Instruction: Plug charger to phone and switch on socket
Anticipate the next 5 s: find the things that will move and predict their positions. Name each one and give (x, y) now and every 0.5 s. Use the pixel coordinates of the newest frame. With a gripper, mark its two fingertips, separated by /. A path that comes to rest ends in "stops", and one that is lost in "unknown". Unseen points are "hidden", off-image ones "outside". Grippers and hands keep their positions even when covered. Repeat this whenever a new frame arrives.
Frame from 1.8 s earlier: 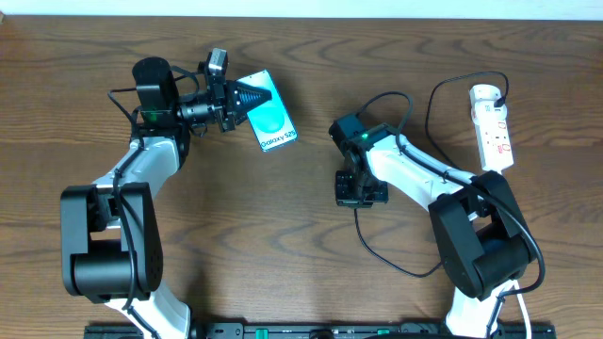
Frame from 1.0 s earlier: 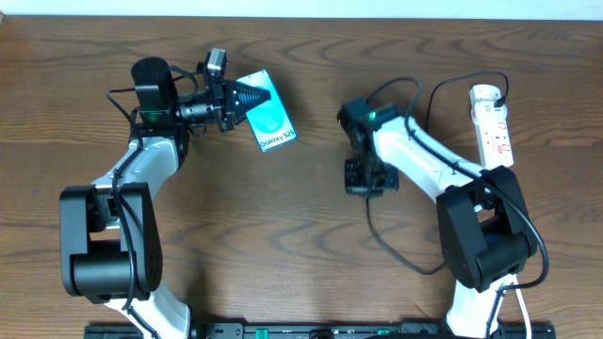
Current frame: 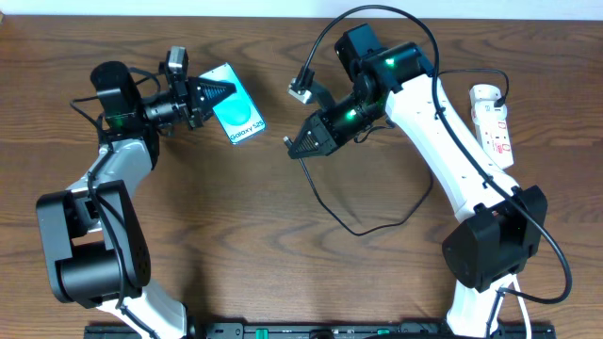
blue-screen Galaxy smartphone: (233, 104) (227, 86) (223, 75) (211, 70) (207, 76) (212, 82) (217, 85) (220, 86) stops
black charger cable: (403, 154) (392, 147) (387, 142) (384, 144) (381, 147) stops
robot's left gripper: (235, 91)/(235, 91) (228, 70)/(228, 69) (224, 59)/(223, 58) (213, 57)/(213, 56) (210, 63)/(210, 62) (213, 69)/(213, 69) (224, 72)/(223, 71) (224, 73)/(224, 72) stops
robot's right gripper: (292, 154)/(292, 154) (273, 142)/(273, 142) (267, 128)/(267, 128) (261, 128)/(261, 128) (253, 138)/(253, 138) (253, 139)/(253, 139) (247, 146)/(247, 146) stops

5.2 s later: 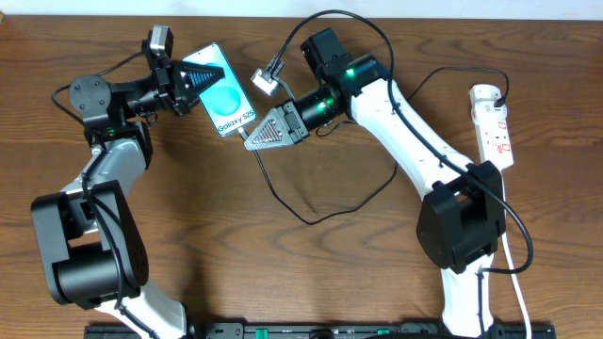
blue-screen Galaxy smartphone: (219, 89) (216, 86) (215, 85) (213, 79) (213, 77) (217, 84) (217, 87) (216, 89) (215, 90) (224, 105) (228, 122)
robot's left gripper: (225, 77)/(225, 77) (223, 75)/(222, 74) (221, 73)/(221, 73) (219, 68)/(219, 67) (219, 66)/(219, 65) (220, 68)/(220, 67) (228, 79)/(227, 78) (226, 79)/(226, 78) (220, 78)/(220, 77) (224, 89)/(223, 88) (229, 127)/(229, 125)
robot's right gripper: (248, 145)/(248, 145) (245, 141)/(245, 141) (245, 138)/(245, 138) (244, 131)/(244, 131) (245, 128)/(245, 128) (244, 127)/(245, 127) (245, 122)/(253, 122) (273, 96)/(282, 102) (374, 119)/(414, 133) (428, 97)/(482, 112) (441, 108)/(499, 123)

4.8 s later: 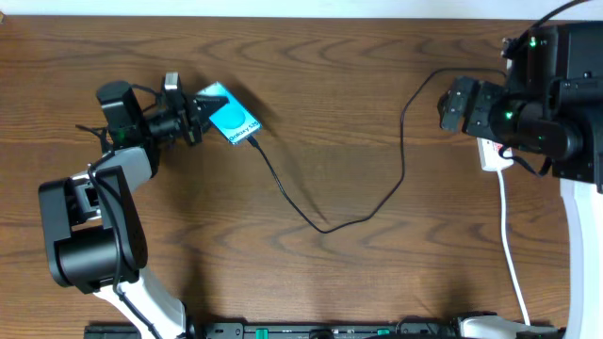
blue-screen Galaxy smartphone: (229, 113) (228, 135) (227, 158) (227, 169) (229, 174) stops
black charger cable: (383, 156) (386, 165) (389, 174) (391, 178) stops
robot's left gripper: (227, 105)/(227, 104) (225, 147)/(226, 146) (221, 157)/(222, 156) (220, 163)/(224, 157) (221, 171)/(228, 159) (218, 177)/(227, 163) (215, 183)/(225, 166) (213, 189)/(224, 171) (211, 191)/(223, 174) (192, 167)/(209, 145) (169, 143)/(199, 119)
robot's right gripper: (441, 104)/(498, 120) (441, 108)/(499, 124) (441, 109)/(499, 125) (441, 111)/(499, 126) (442, 111)/(499, 127) (442, 111)/(499, 127) (442, 111)/(499, 127) (441, 112)/(499, 127) (441, 112)/(499, 127) (450, 110)/(510, 125) (538, 67)/(591, 94)

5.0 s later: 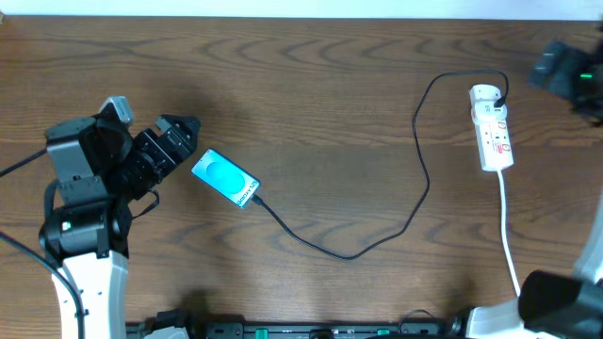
robot's left gripper: (169, 143)/(199, 119) (169, 145)/(200, 121) (171, 152)/(201, 127) (171, 154)/(202, 129) stops
robot's right gripper: (538, 67)/(591, 94) (528, 101)/(551, 128) (496, 106)/(528, 115) (493, 103)/(528, 111) (480, 113)/(510, 125) (473, 111)/(503, 124) stops

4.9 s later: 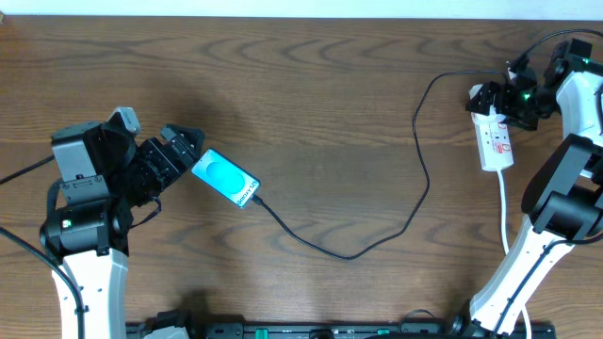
robot's left gripper: (173, 158)/(204, 132) (173, 158)/(204, 133) (174, 159)/(204, 133) (174, 161)/(204, 135) (174, 162)/(204, 135) (174, 162)/(204, 136) (174, 162)/(204, 136) (174, 162)/(204, 136) (174, 162)/(204, 136) (175, 165)/(205, 138) (163, 205)/(202, 182)
robot's right gripper: (468, 108)/(501, 120) (469, 111)/(503, 125) (469, 110)/(502, 124) (466, 110)/(500, 124) (465, 110)/(499, 124) (496, 98)/(535, 115) (510, 101)/(563, 117) (515, 113)/(575, 128) stops

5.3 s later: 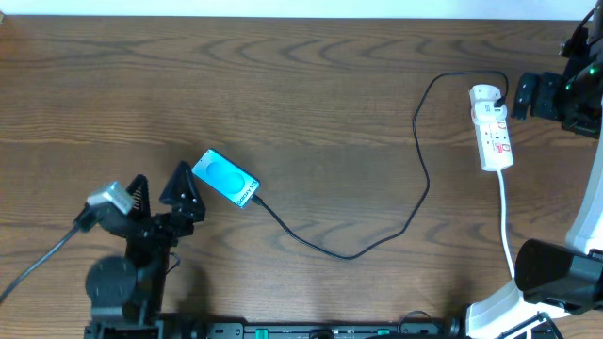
robot's left gripper: (144, 173)/(187, 163) (121, 187)/(162, 176) (142, 202)/(179, 186) stops
robot's right gripper: (516, 113)/(577, 128) (516, 113)/(577, 128) (516, 113)/(577, 128) (516, 113)/(577, 128) (516, 113)/(577, 128) (516, 112)/(577, 128) (465, 60)/(521, 66) (451, 97)/(508, 97) (451, 166)/(507, 166) (435, 192)/(486, 193) (437, 191)/(488, 192)

